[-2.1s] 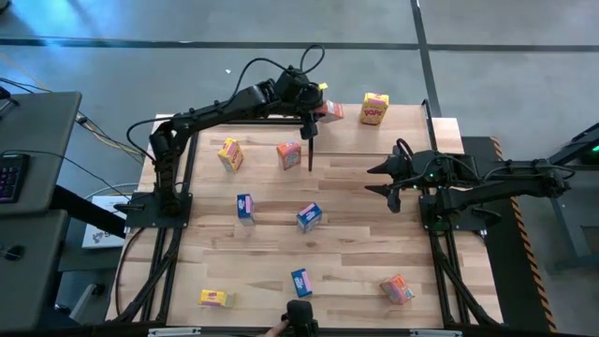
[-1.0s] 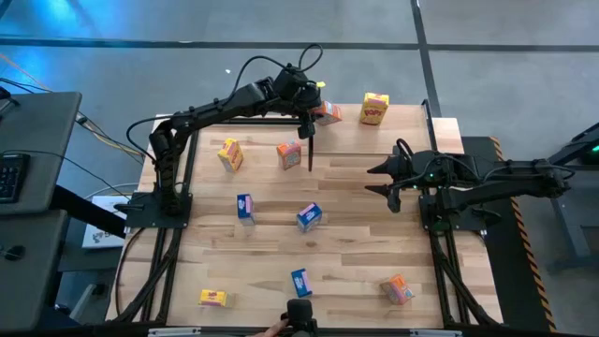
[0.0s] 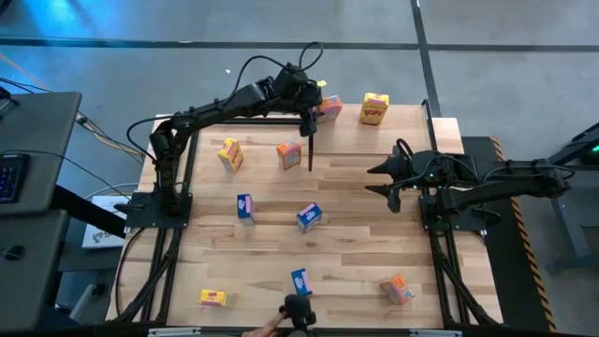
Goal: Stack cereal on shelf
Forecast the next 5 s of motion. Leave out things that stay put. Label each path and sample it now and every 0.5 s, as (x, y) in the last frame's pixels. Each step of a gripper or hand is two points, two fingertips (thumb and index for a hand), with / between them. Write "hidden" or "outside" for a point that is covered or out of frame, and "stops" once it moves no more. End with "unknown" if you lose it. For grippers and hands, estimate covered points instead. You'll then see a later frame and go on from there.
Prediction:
human hand: (283, 331)/(285, 313) (287, 329)/(289, 317) (287, 329)/(289, 316) (279, 331)/(282, 313) (265, 334)/(267, 318) (269, 335)/(271, 324) (276, 335)/(279, 324) (278, 334)/(280, 323) outside outside outside
robot's left gripper: (320, 100)/(323, 112) (322, 100)/(324, 113) (323, 103)/(325, 116) (321, 99)/(324, 115) (303, 98)/(307, 114) (308, 107)/(311, 124) (314, 108)/(316, 124) (318, 107)/(321, 124) (312, 112)/(315, 129) (322, 123)/(324, 140) (330, 122)/(332, 139)

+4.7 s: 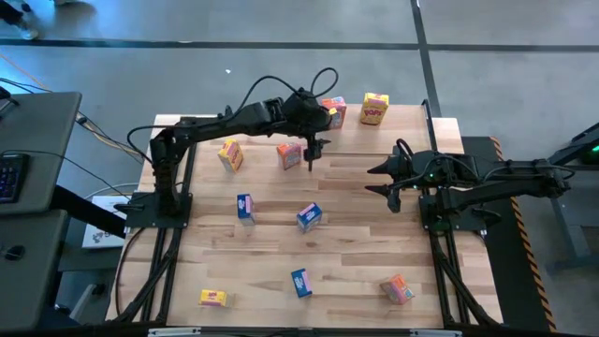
robot's left gripper: (328, 123)/(329, 141) (328, 119)/(330, 136) (325, 113)/(328, 130) (327, 117)/(330, 134) (326, 139)/(325, 157) (312, 140)/(312, 158) (297, 135)/(298, 153) (286, 137)/(288, 155) (273, 134)/(276, 153) (248, 136)/(254, 154) (230, 144)/(243, 156)
robot's right gripper: (365, 187)/(367, 173) (365, 186)/(367, 173) (365, 187)/(367, 173) (365, 187)/(367, 173) (365, 186)/(367, 173) (365, 187)/(367, 173) (365, 186)/(366, 172) (361, 183)/(362, 168) (359, 182)/(358, 165) (345, 177)/(346, 160) (343, 176)/(344, 159)

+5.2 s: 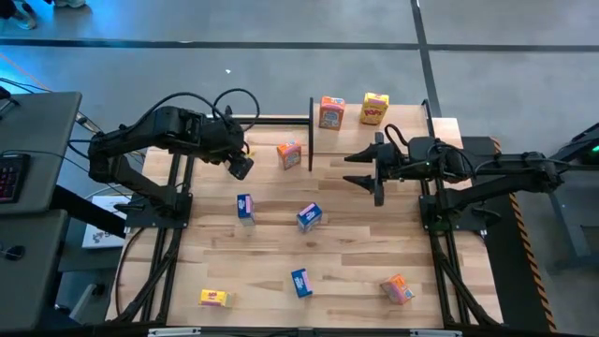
robot's left gripper: (231, 149)/(245, 160) (239, 168)/(256, 176) (242, 170)/(258, 179) (227, 174)/(243, 181) (229, 188)/(246, 191) (233, 199)/(249, 201) (235, 203)/(251, 205) (237, 207)/(252, 211) (239, 207)/(251, 212) (239, 210)/(249, 216) (240, 209)/(249, 216)

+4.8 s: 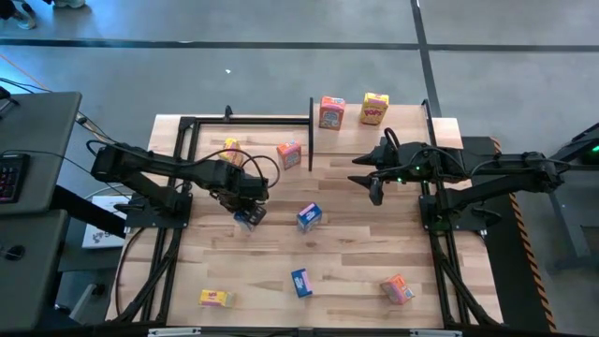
blue cereal box: (244, 214) (245, 214) (245, 214) (252, 209) (264, 202) (281, 191) (296, 184) (300, 183) (304, 181) (307, 181) (310, 180)
robot's left gripper: (240, 209)/(249, 216) (240, 209)/(248, 217) (241, 211)/(247, 217) (246, 205)/(251, 213) (257, 197)/(260, 205) (269, 182)/(271, 192) (284, 177)/(285, 188) (288, 176)/(288, 187) (288, 175)/(289, 187) (294, 174)/(294, 185) (297, 172)/(297, 184)
robot's right gripper: (348, 177)/(352, 162) (348, 177)/(352, 163) (348, 177)/(352, 163) (349, 183)/(351, 168) (349, 187)/(351, 172) (344, 181)/(345, 165) (329, 186)/(329, 170) (313, 189)/(313, 172) stops

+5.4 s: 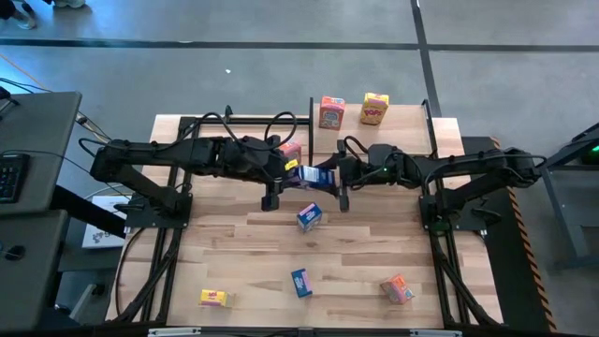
blue cereal box: (314, 178) (314, 178) (313, 177) (312, 176) (312, 175) (315, 171) (321, 163) (338, 144) (365, 126) (384, 120) (401, 124)
robot's left gripper: (300, 171)/(300, 183) (300, 173)/(300, 185) (304, 171)/(304, 182) (304, 166)/(304, 178) (306, 164)/(307, 175) (307, 162)/(308, 178) (302, 155)/(304, 175) (285, 145)/(287, 166) (277, 144)/(279, 164) (269, 146)/(272, 164) (258, 150)/(262, 167)
robot's right gripper: (310, 184)/(310, 169) (310, 184)/(310, 170) (310, 183)/(310, 170) (310, 182)/(310, 169) (310, 182)/(310, 169) (310, 183)/(310, 169) (314, 176)/(315, 163) (335, 150)/(338, 136) (364, 130)/(369, 120) (380, 123)/(386, 113) (397, 127)/(405, 120)

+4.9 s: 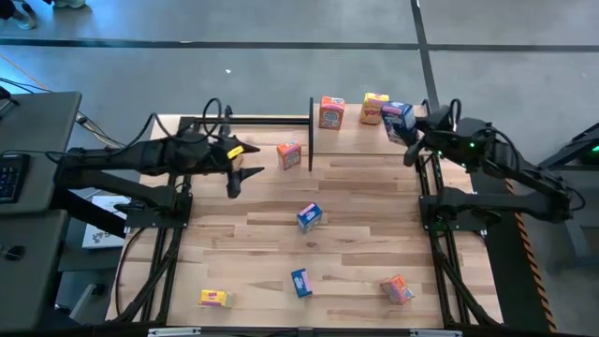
blue cereal box: (400, 123) (404, 129) (406, 130) (406, 131) (406, 131) (409, 136) stops
robot's right gripper: (394, 125)/(402, 117) (398, 132)/(406, 126) (400, 132)/(409, 128) (400, 133)/(410, 129) (400, 133)/(410, 129) (398, 134)/(411, 129) (400, 130)/(414, 125) (405, 122)/(420, 117) (415, 111)/(428, 106) (409, 120)/(417, 111) (392, 148)/(398, 140)

